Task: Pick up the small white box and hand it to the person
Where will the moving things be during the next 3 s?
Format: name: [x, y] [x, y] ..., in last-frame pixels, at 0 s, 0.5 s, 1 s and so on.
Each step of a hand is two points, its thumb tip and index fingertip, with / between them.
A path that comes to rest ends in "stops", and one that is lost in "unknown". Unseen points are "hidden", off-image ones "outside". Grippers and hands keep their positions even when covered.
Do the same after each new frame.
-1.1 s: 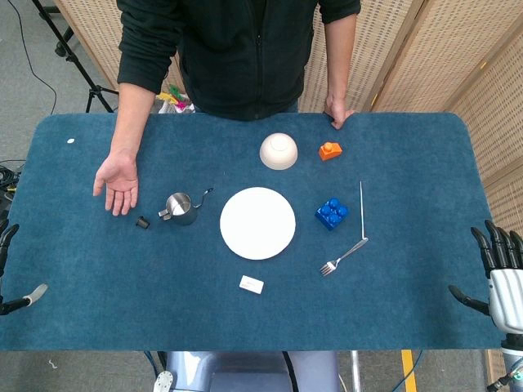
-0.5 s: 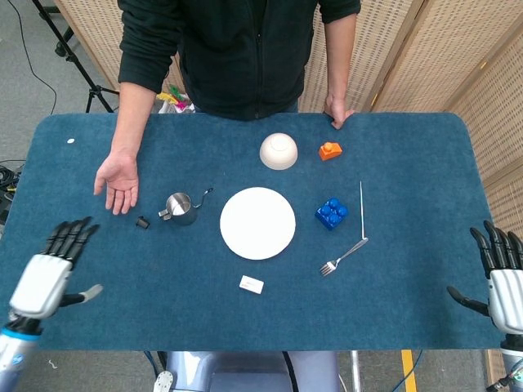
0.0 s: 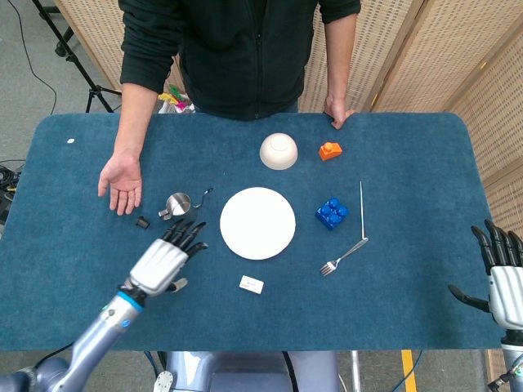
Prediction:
small white box: [252, 284] [252, 284] [252, 284] [251, 285] [246, 272] [202, 237] [133, 210]
left robot hand: [186, 281]/[207, 246] [231, 284]/[249, 258] [240, 291]/[258, 267] [245, 292]/[262, 273] [242, 278]/[258, 261] [198, 245]/[211, 226] [132, 218]/[139, 199]

